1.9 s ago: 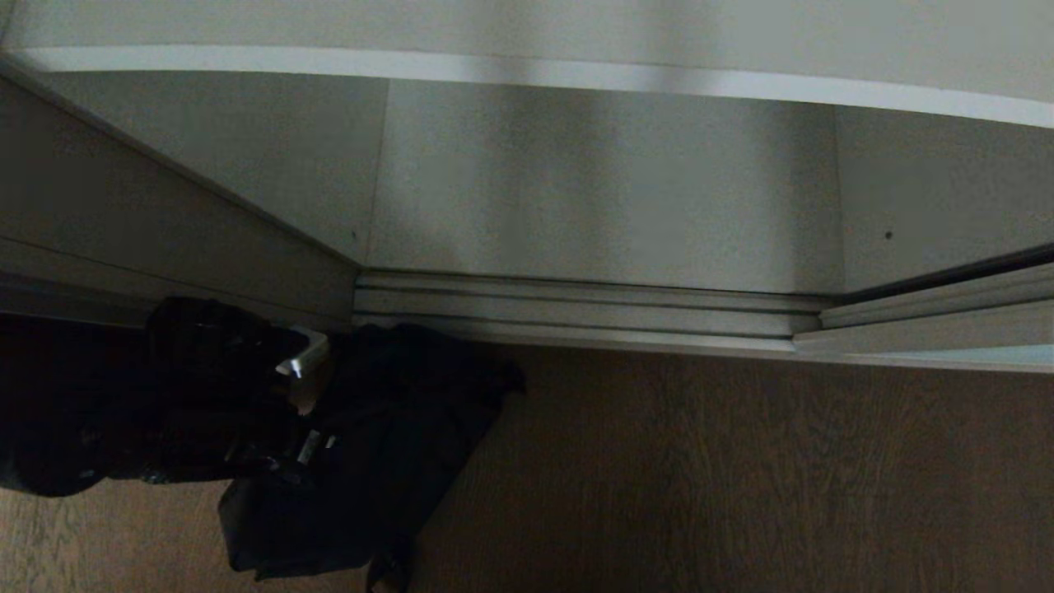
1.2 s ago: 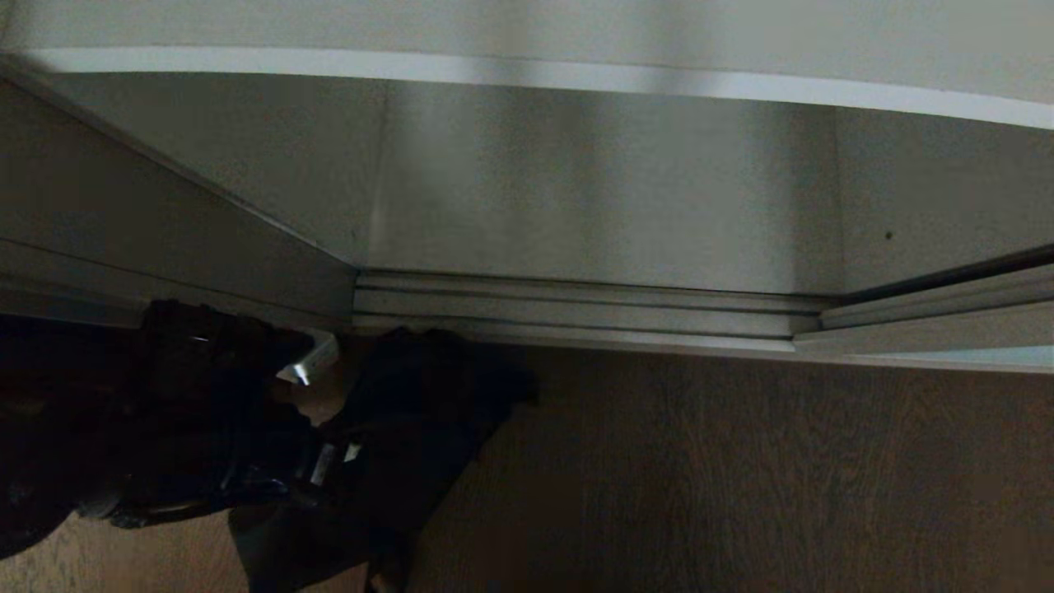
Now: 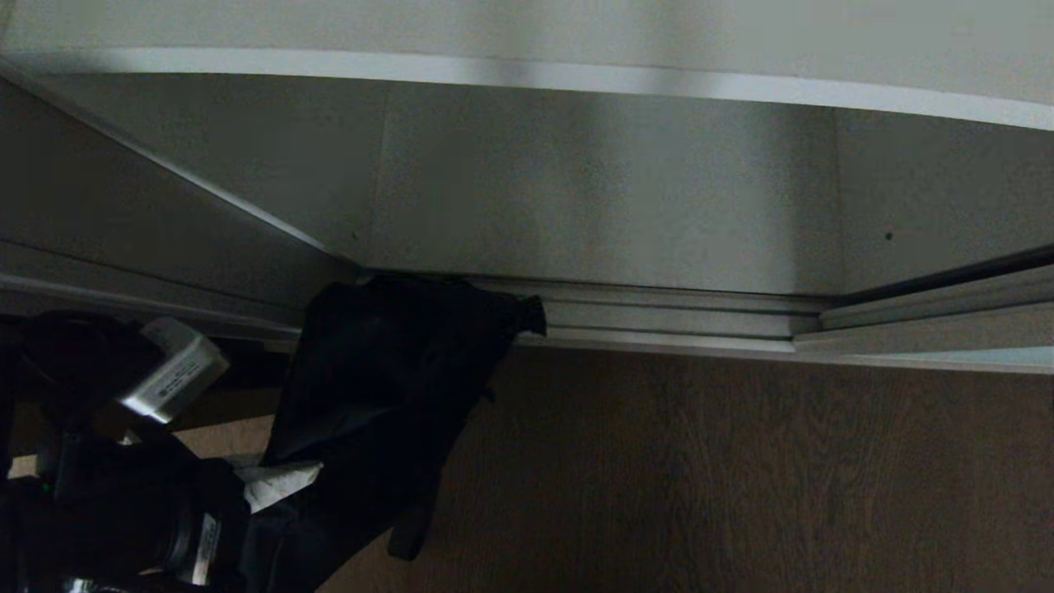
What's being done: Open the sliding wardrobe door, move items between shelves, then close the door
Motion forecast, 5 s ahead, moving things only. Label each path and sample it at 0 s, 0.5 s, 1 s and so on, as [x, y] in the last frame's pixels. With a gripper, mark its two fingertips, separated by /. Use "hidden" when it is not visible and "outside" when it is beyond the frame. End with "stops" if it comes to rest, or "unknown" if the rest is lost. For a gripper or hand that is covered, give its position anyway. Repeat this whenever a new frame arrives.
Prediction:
black backpack: [372, 433] [358, 413] [350, 406] [343, 400] [333, 398] [316, 410] [308, 425] [298, 439] [292, 456] [293, 466] [291, 452]
light blue sliding wardrobe door: [963, 333] [963, 333] [963, 334] [962, 336] [961, 339] [956, 346] [952, 349] stops
left gripper: [323, 466]/[318, 479] [298, 446]/[295, 461] [290, 440]/[286, 455] [283, 435]/[279, 450] [275, 435]/[270, 449] [261, 446]/[256, 459] [249, 451]/[244, 464] [243, 455]/[238, 469] [232, 473]/[227, 484] [238, 473]/[231, 484] [234, 448]/[227, 459]

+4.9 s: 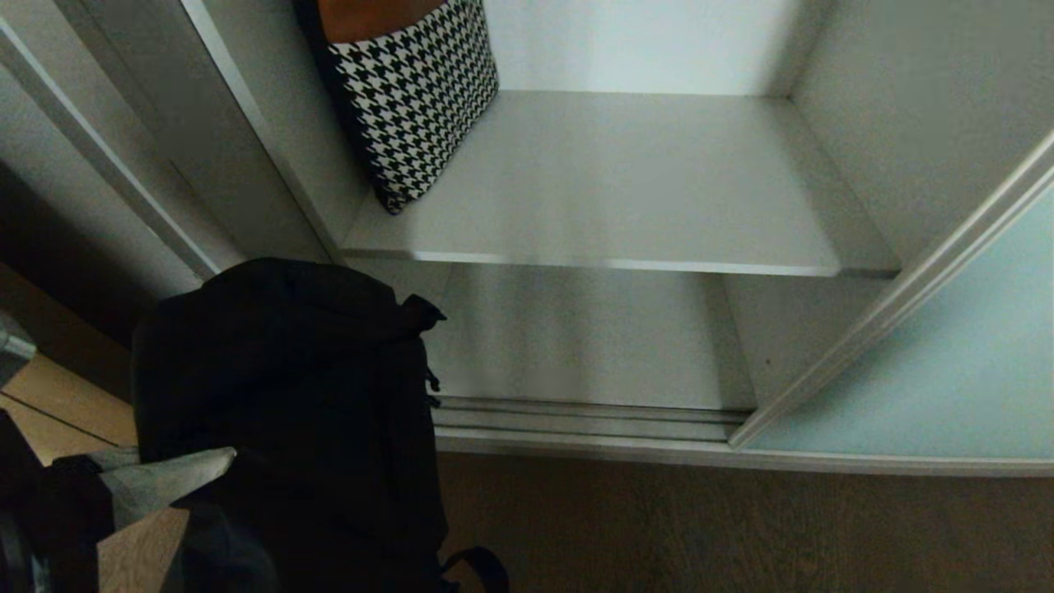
black backpack: [293, 455] [279, 437] [272, 422] [272, 370] [331, 307] [406, 243] [481, 178] [497, 158] [525, 160] [533, 162] [550, 165]
light blue sliding wardrobe door: [945, 351] [945, 351] [945, 351] [945, 351] [945, 351] [945, 351] [945, 351] [945, 351] [947, 370] [954, 429] [965, 506]
left gripper: [235, 451]/[229, 463] [221, 423]/[215, 435] [201, 394]/[196, 407] [205, 277]/[199, 294] outside outside outside outside outside outside outside

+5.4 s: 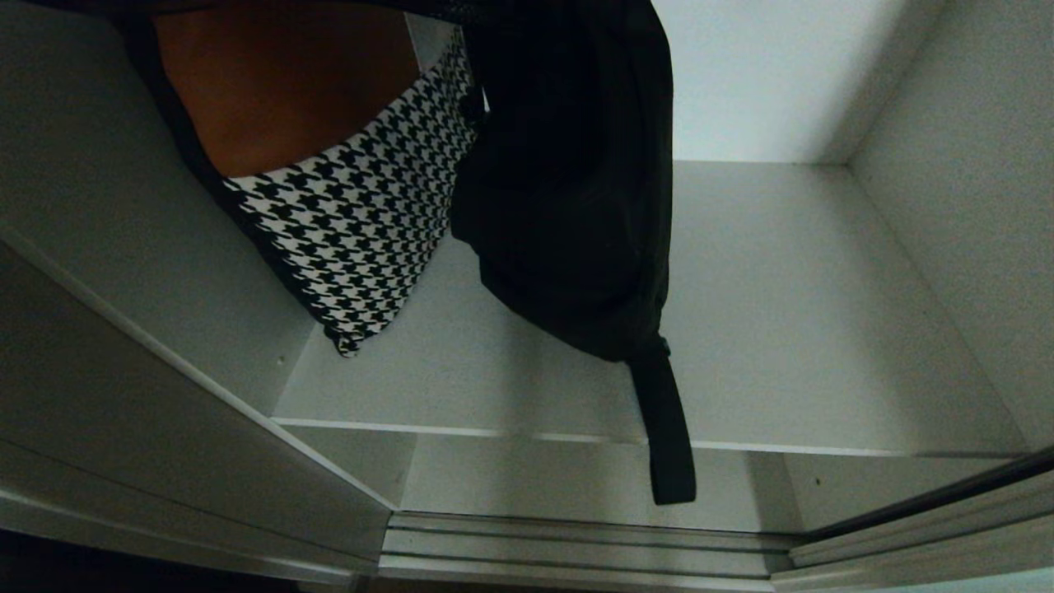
black backpack: [568, 165] [586, 165] [600, 166] [592, 178] [585, 189] [579, 191] [568, 196] [557, 201] stops
left gripper: [576, 8]/[563, 0] [606, 39]/[593, 29] [632, 70]/[618, 57] [631, 99]/[611, 76] [629, 129]/[604, 96] [609, 107]/[568, 49] outside outside outside outside outside

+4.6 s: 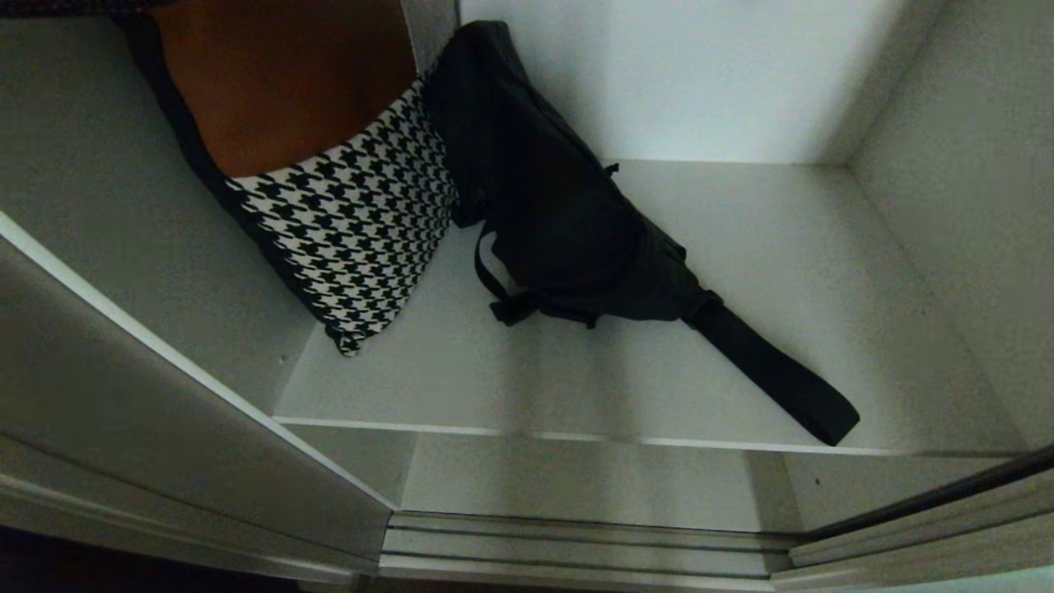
black backpack: [557, 201] [557, 200] [555, 191] [549, 139] [546, 126] stops
light blue sliding wardrobe door: [968, 553] [968, 553] [967, 540] [956, 449] [952, 416] stops

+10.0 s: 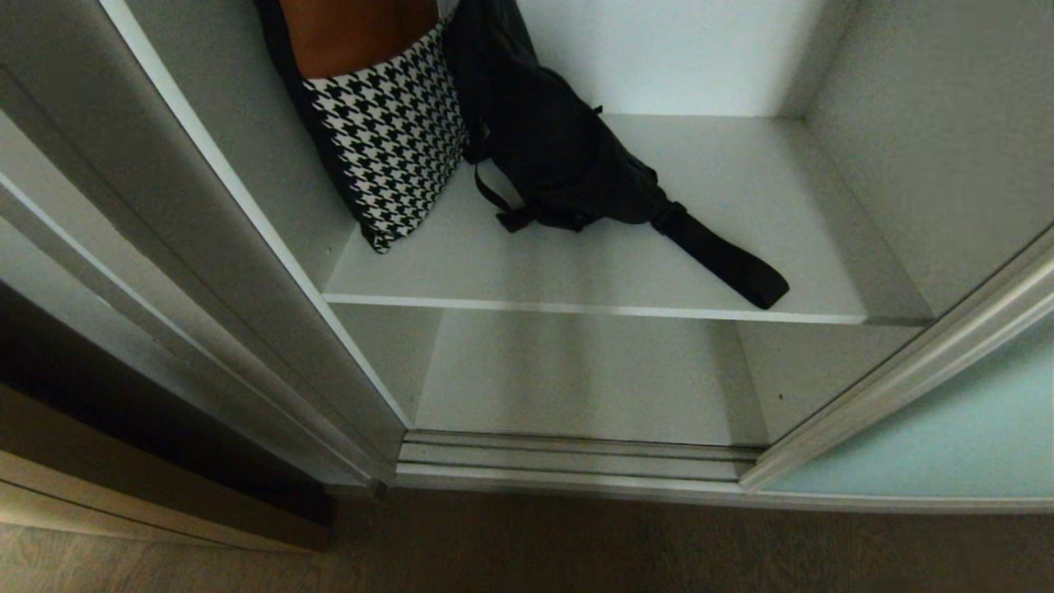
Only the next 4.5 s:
light blue sliding wardrobe door: [952, 412] [952, 412] [952, 412] [952, 412] [952, 412] [949, 407] [940, 390] [930, 368] [927, 360] [926, 358]

